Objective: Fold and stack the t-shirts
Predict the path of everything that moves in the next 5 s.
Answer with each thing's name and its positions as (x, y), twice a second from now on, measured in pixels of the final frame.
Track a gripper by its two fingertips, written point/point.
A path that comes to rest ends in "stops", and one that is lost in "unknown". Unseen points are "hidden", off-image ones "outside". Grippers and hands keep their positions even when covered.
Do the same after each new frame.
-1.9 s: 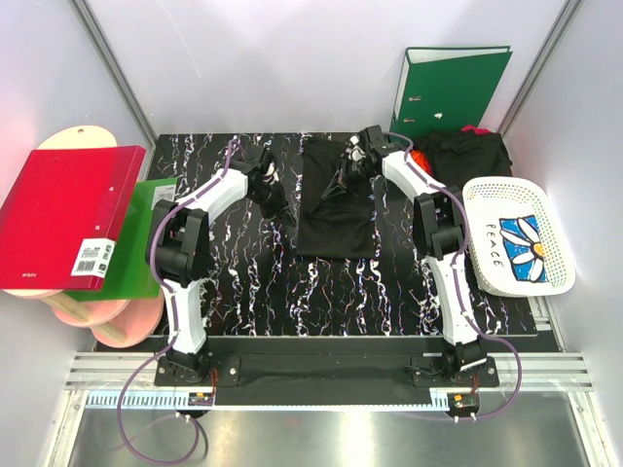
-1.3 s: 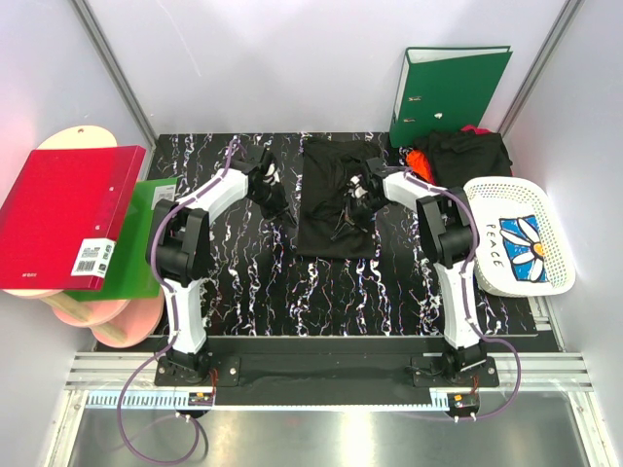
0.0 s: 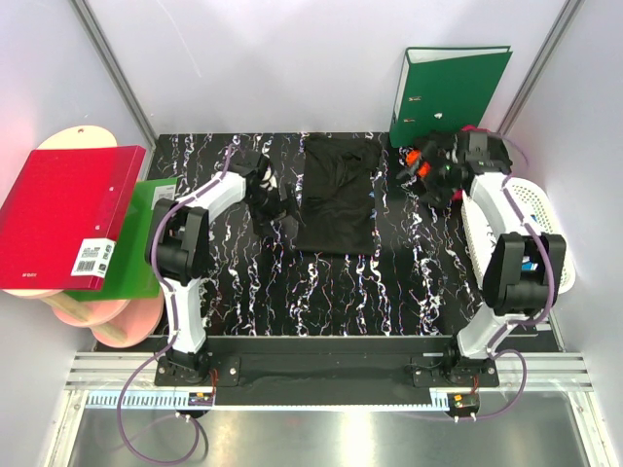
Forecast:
black t-shirt with blue and tan print: (338, 196) (338, 196) (338, 196) (337, 208) (337, 221) (337, 214) (338, 198) (338, 184) (338, 170) (335, 165) (335, 164)
left gripper: (303, 224)/(274, 237) (306, 230)/(284, 245) (309, 241)/(301, 247) (304, 260)/(301, 261) (302, 270)/(300, 272) (310, 242)/(307, 244) (318, 205)/(315, 206) (322, 180)/(319, 182) (324, 155)/(322, 157) (319, 136)/(309, 178) (308, 128)/(300, 162)
right gripper: (397, 177)/(421, 202) (375, 208)/(392, 232) (364, 230)/(371, 241) (368, 251)/(371, 254) (372, 264)/(375, 267) (368, 237)/(371, 239) (362, 200)/(365, 202) (362, 180)/(365, 182) (363, 158)/(365, 161) (362, 147)/(374, 168) (367, 151)/(383, 174)

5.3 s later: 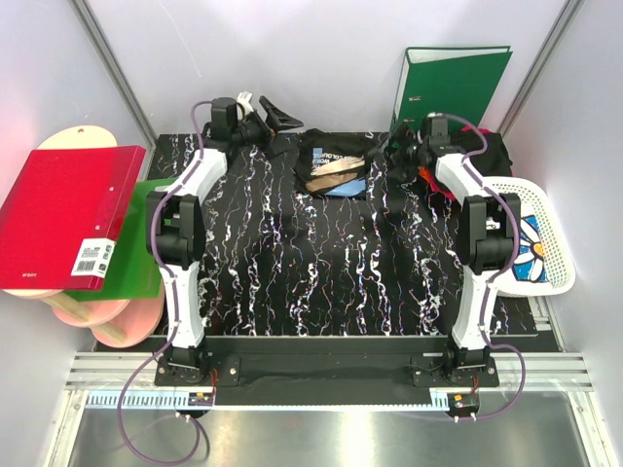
black t-shirt with blue and tan print: (335, 164) (335, 164) (335, 165) (337, 174) (336, 209) (336, 209) (336, 209) (336, 209) (336, 209) (336, 204) (338, 196)
left gripper: (303, 124)/(297, 148) (306, 170)/(294, 193) (312, 183)/(297, 205) (309, 181)/(293, 203) (293, 162)/(277, 186) (295, 174)/(276, 195) (308, 179)/(295, 196) (307, 182)/(305, 185) (306, 182)/(304, 185) (308, 165)/(306, 168) (316, 151)/(315, 154)
right gripper: (370, 154)/(387, 176) (365, 169)/(378, 193) (359, 175)/(358, 195) (362, 191)/(364, 195) (363, 226)/(368, 231) (362, 194)/(386, 211) (360, 197)/(381, 217) (357, 192)/(371, 203) (363, 191)/(366, 194) (369, 185)/(372, 188) (371, 182)/(374, 185)

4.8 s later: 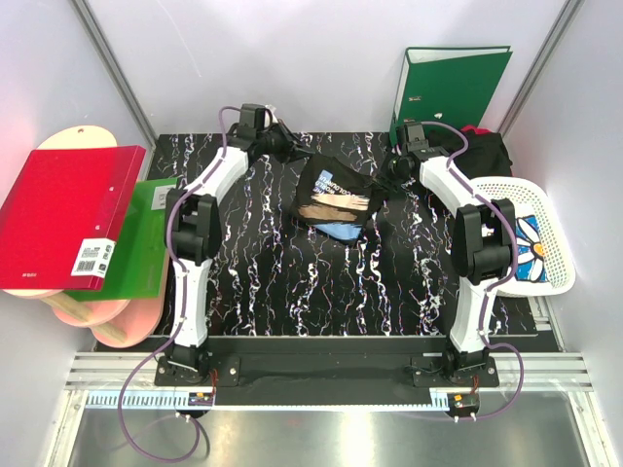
black t-shirt with blue and tan print: (337, 197) (342, 194) (347, 189) (349, 187) (353, 186) (353, 186) (353, 186) (353, 186) (353, 186) (353, 185) (348, 180)
left gripper: (315, 152)/(313, 155) (319, 149)/(317, 152) (322, 144)/(320, 147) (330, 138)/(322, 163) (328, 131)/(318, 160) (321, 147)/(314, 159) (317, 184)/(313, 189) (316, 188)/(305, 199) (315, 191)/(298, 208) (312, 193)/(294, 210) (311, 191)/(293, 210)
right gripper: (370, 183)/(373, 186) (374, 179)/(377, 182) (378, 176)/(381, 179) (379, 170)/(383, 173) (382, 160)/(397, 177) (378, 159)/(387, 169) (356, 184)/(368, 196) (373, 194)/(393, 214) (385, 202)/(410, 230) (371, 189)/(382, 219) (369, 186)/(374, 197)

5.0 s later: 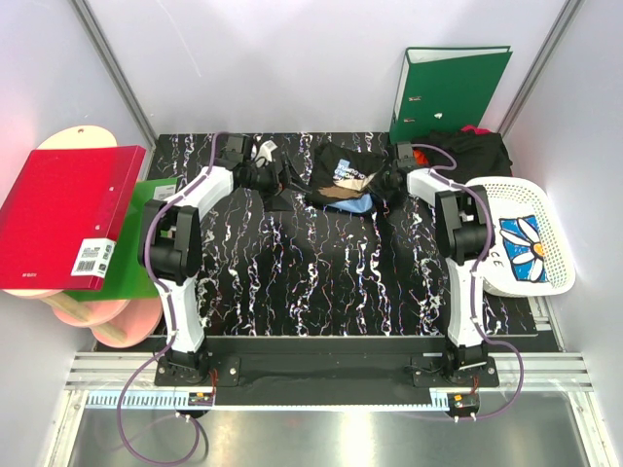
black t-shirt with blue and tan print: (348, 180) (357, 180) (376, 172) (413, 129) (452, 130) (477, 140) (475, 153) (475, 152) (470, 153) (460, 153) (454, 154)
right gripper: (368, 187)/(374, 197) (375, 182)/(379, 188) (390, 161)/(394, 165) (420, 116)/(424, 119) (468, 118)/(471, 122) (490, 132)/(498, 138) (470, 146)/(486, 157) (465, 137)/(476, 145) (449, 142)/(454, 147) (443, 129)/(448, 134) (451, 132)/(456, 137)

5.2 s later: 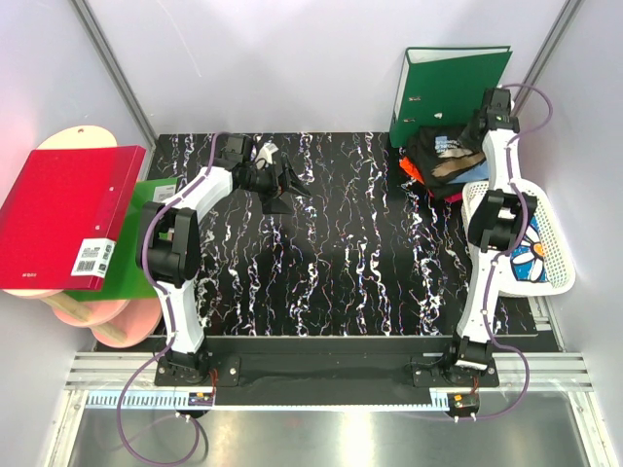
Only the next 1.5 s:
black t-shirt with blue and tan print: (455, 155) (466, 153) (471, 154) (471, 156)
right gripper: (460, 141)/(465, 146) (474, 139)/(483, 149) (422, 136)/(439, 149) (362, 133)/(385, 149)

